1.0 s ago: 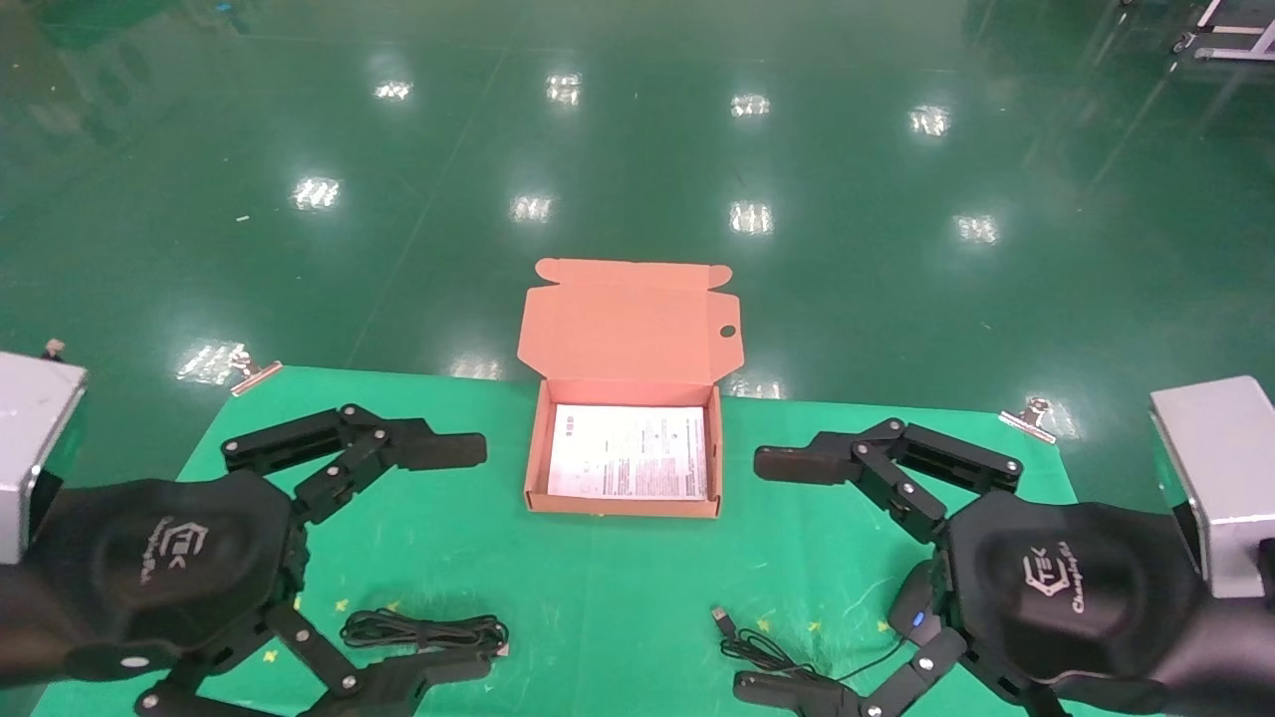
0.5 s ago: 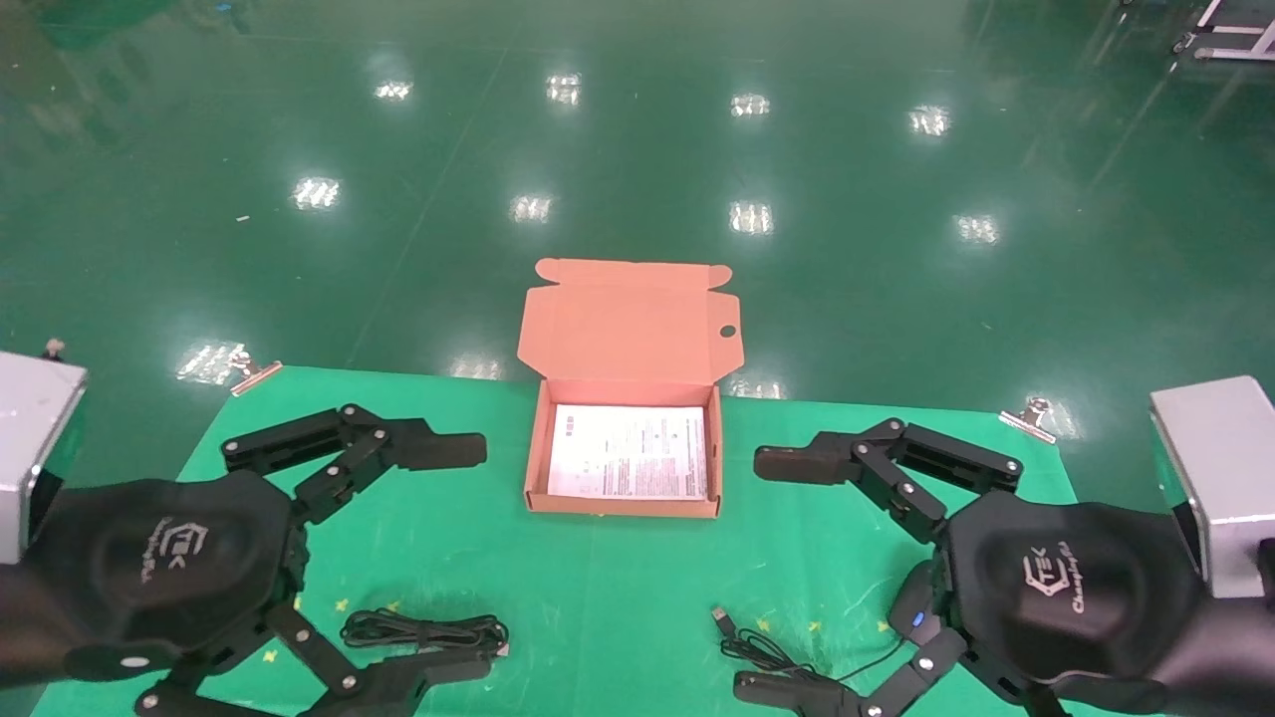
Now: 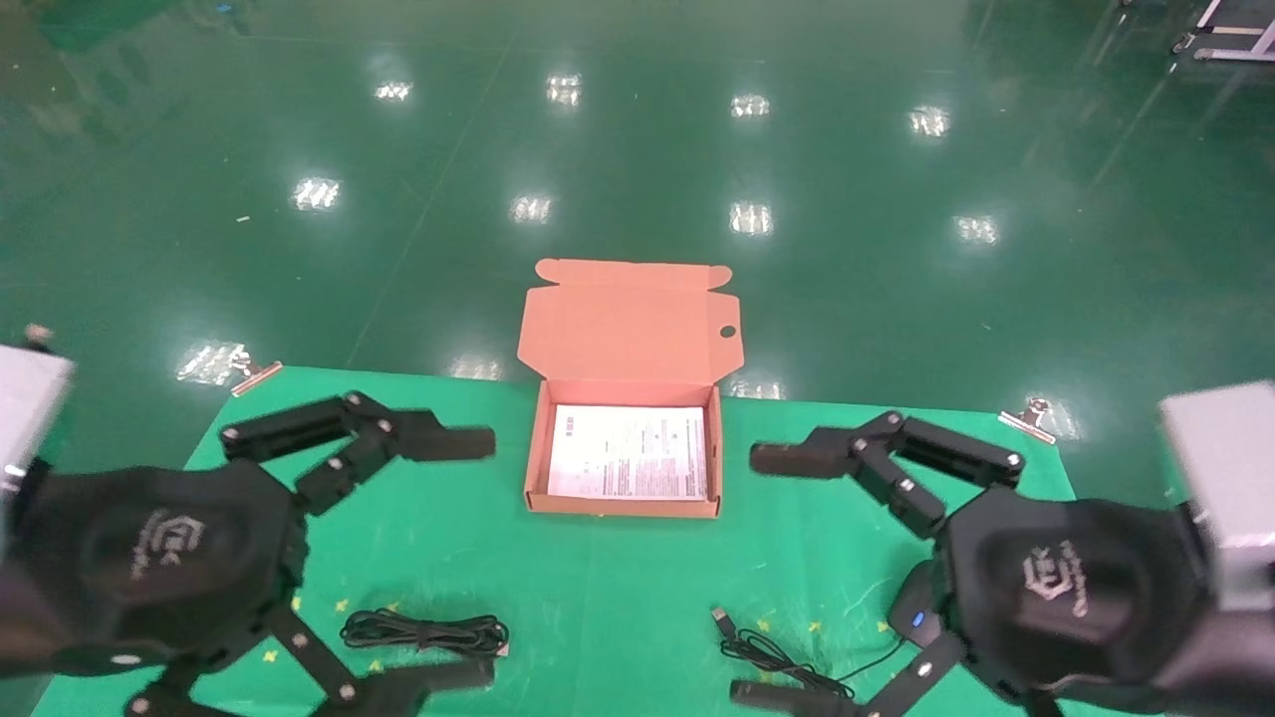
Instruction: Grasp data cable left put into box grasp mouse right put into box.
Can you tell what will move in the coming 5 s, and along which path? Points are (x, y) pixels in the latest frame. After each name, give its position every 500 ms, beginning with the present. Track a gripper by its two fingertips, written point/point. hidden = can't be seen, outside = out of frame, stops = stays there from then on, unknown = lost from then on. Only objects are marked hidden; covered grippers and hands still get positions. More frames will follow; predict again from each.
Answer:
robot's left gripper: (482, 653)/(487, 483) (476, 710)/(502, 573) (407, 689)/(448, 586) (384, 680)/(418, 588) (391, 682)/(413, 597) (413, 679)/(421, 599) (411, 693)/(418, 614) (412, 689)/(419, 618) (418, 676)/(422, 631) (421, 662)/(423, 646) (414, 622)/(415, 614)
robot's right gripper: (756, 683)/(759, 511) outside/(761, 605) outside/(840, 636) outside/(855, 636) (871, 715)/(829, 631) (822, 704)/(795, 621) (808, 700)/(785, 619) (806, 696)/(785, 622) (799, 683)/(786, 637) (793, 669)/(789, 653) (805, 630)/(804, 623)

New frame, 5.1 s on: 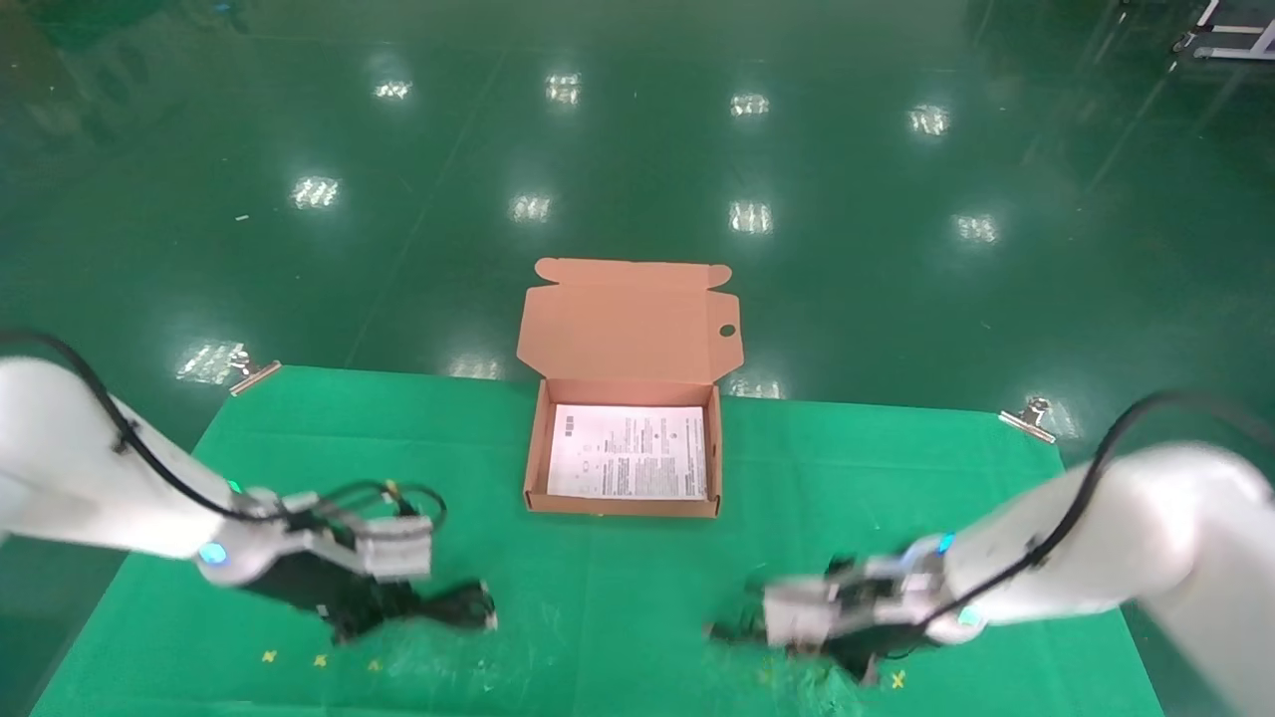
black coiled data cable: (414, 603) (421, 409) (445, 276) (386, 288) (351, 297) (326, 297) (314, 299) (385, 321) (524, 368) (601, 402) (626, 422)
black wired mouse: (918, 607) (767, 403) (642, 312) (605, 316) (596, 366) (590, 422) (586, 457) (594, 463) stops
robot's left gripper: (408, 597)/(409, 589) (411, 415)/(411, 408) (436, 288)/(435, 280) (359, 302)/(358, 294) (283, 310)/(282, 303) (283, 311)/(282, 304) (289, 314)/(288, 307) (379, 340)/(379, 333) (526, 375)/(527, 369) (606, 415)/(607, 409) (622, 427)/(622, 419)
robot's right gripper: (813, 596)/(812, 590) (779, 316)/(780, 310) (632, 158)/(633, 150) (593, 199)/(594, 192) (555, 276)/(556, 270) (593, 362)/(594, 356) (617, 405)/(618, 399) (635, 394)/(638, 379) (728, 371)/(740, 328) (769, 389)/(787, 317) (771, 394)/(791, 315)

